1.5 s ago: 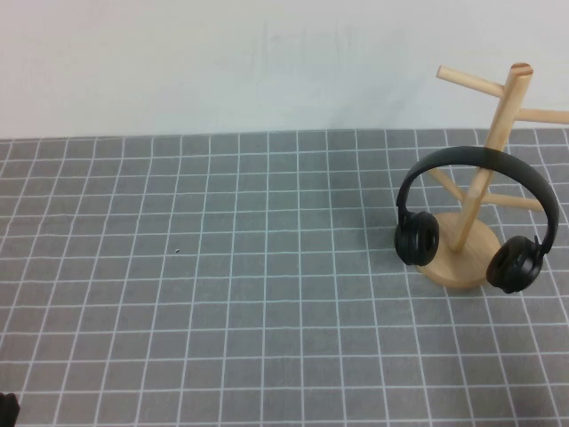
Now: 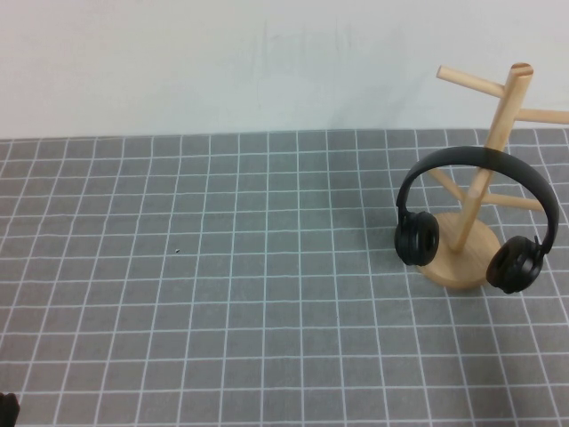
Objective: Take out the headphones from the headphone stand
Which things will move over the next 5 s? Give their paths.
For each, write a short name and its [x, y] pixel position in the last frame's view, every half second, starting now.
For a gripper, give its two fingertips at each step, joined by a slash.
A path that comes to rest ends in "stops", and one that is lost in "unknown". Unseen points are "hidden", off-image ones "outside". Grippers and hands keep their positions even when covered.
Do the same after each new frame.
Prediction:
black headphones: [477, 219] [477, 219] [477, 219] [477, 219] [477, 219] [477, 219] [476, 224] [475, 231] [363, 234] [300, 287] [300, 307]
right gripper: outside outside outside outside [493, 190]/[525, 160] [490, 185]/[515, 155] [498, 170]/[514, 147] [516, 152]/[522, 141] [434, 143]/[442, 130] [343, 215]/[349, 205] [339, 244]/[349, 232]

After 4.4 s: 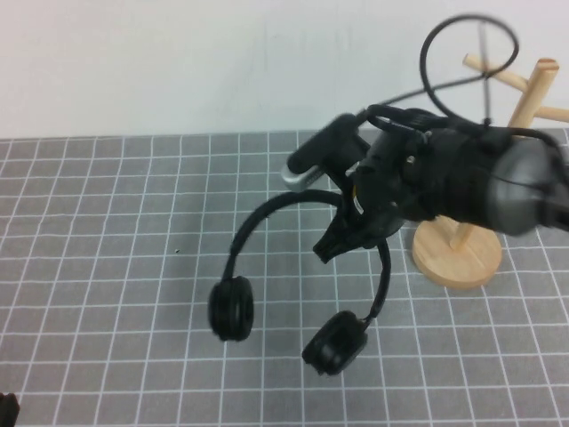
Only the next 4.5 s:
black headphones: [300, 282] [299, 306] [304, 309] stops
right gripper: [343, 208]/[349, 197] [343, 243]/[349, 233] [320, 248]/[345, 226] [347, 231]/[378, 197] [427, 189]/[449, 147] outside outside outside outside outside

